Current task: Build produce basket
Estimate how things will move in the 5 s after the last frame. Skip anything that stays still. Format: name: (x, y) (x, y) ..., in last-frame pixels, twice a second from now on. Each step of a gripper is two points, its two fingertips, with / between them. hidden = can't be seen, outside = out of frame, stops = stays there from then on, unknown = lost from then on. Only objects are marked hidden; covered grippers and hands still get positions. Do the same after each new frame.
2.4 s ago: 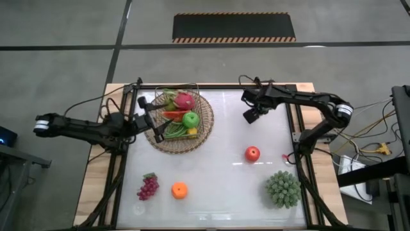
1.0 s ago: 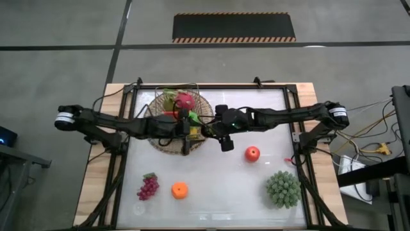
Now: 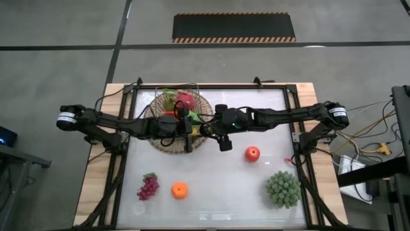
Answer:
dark purple mangosteen: (206, 130) (194, 124) (177, 117) (171, 120) stops
red apple: (252, 154) (252, 154) (252, 154) (252, 154) (252, 154) (252, 154) (252, 154) (252, 154) (243, 150) (219, 141) (204, 134)
robot's left gripper: (205, 125)/(206, 133) (196, 119)/(198, 127) (172, 112)/(176, 119) (169, 115)/(175, 123) (171, 112)/(178, 123) (186, 122)/(189, 137) (188, 124)/(190, 139) (188, 124)/(190, 139) (187, 124)/(189, 139) (175, 113)/(181, 128) (165, 109)/(171, 124)
robot's right gripper: (207, 135)/(206, 124) (207, 133)/(206, 116) (208, 132)/(208, 115) (208, 133)/(208, 115) (210, 134)/(209, 116) (217, 142)/(216, 126) (248, 159)/(251, 144) (250, 164)/(252, 149) (246, 163)/(247, 151) (222, 149)/(223, 136) (194, 133)/(194, 120)

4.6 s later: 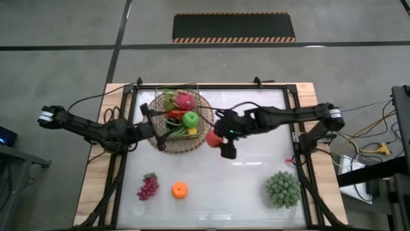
red apple: (215, 139) (202, 133) (189, 128) (176, 123) (176, 125) (176, 126) (176, 127) stops
robot's left gripper: (172, 112)/(178, 127) (164, 109)/(170, 123) (163, 108)/(170, 123) (163, 108)/(170, 123) (163, 108)/(170, 123) (163, 108)/(170, 123) (163, 108)/(170, 123) (163, 108)/(170, 123) (163, 108)/(170, 123) (164, 109)/(171, 124) (177, 126)/(178, 142)
robot's right gripper: (217, 145)/(217, 132) (190, 129)/(189, 117) (177, 125)/(177, 113) (177, 128)/(177, 113) (175, 122)/(175, 110) (174, 120)/(174, 116) (173, 123)/(173, 123) (173, 123)/(173, 123) (173, 123)/(173, 123) (177, 120)/(177, 120) (208, 125)/(208, 125)

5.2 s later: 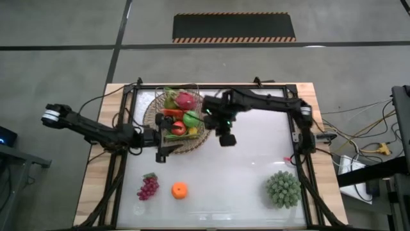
robot's left gripper: (182, 128)/(182, 144) (198, 146)/(197, 161) (186, 170)/(187, 184) (179, 183)/(181, 197) (178, 182)/(180, 198) (176, 184)/(178, 201) (177, 183)/(180, 200) (179, 184)/(181, 198) (179, 183)/(180, 196) (184, 161)/(182, 175) (180, 119)/(180, 132)
robot's right gripper: (215, 135)/(215, 135) (217, 149)/(217, 149) (222, 148)/(222, 148) (221, 149)/(221, 149) (221, 149)/(221, 149) (220, 149)/(220, 149) (220, 149)/(220, 149) (220, 149)/(220, 149) (220, 149)/(220, 149) (220, 149)/(220, 149) (223, 150)/(223, 150)

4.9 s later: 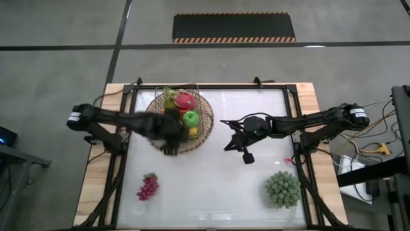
robot's left gripper: (182, 127)/(181, 141) (171, 108)/(176, 119) (169, 113)/(175, 123) (169, 113)/(174, 123) (175, 108)/(181, 119) (175, 106)/(182, 118) (176, 109)/(183, 121) (177, 157)/(181, 171) (142, 180)/(152, 190) (144, 181)/(152, 190) (149, 186)/(151, 189)

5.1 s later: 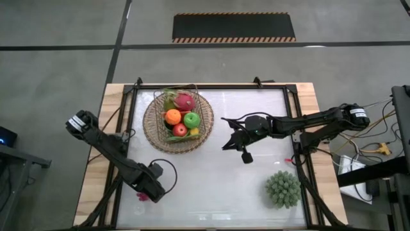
bunch of purple grapes: (149, 187) (149, 188) (168, 184) (186, 145) (183, 126) (181, 121) (177, 128) stops
robot's left gripper: (149, 186)/(151, 189) (150, 188)/(150, 189) (167, 185)/(167, 185) (185, 147)/(185, 147) (180, 111)/(180, 111) (179, 120)/(179, 120) (170, 124)/(172, 127) (182, 129)/(184, 134) (190, 151)/(188, 157) (167, 131)/(167, 138) (158, 129)/(159, 135)
robot's right gripper: (222, 149)/(222, 149) (222, 149)/(222, 149) (222, 149)/(222, 149) (222, 149)/(222, 149) (222, 149)/(222, 149) (222, 149)/(222, 149) (222, 149)/(222, 149) (222, 149)/(222, 149) (222, 141)/(222, 141) (229, 117)/(229, 117) (246, 119)/(246, 119)

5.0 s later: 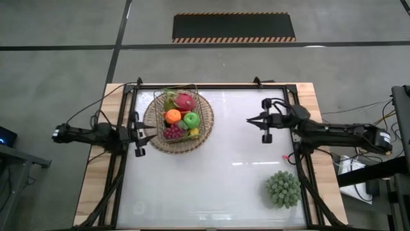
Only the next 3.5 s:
robot's right gripper: (246, 119)/(246, 119) (265, 122)/(265, 122) (267, 124)/(267, 124) (261, 120)/(261, 120) stops

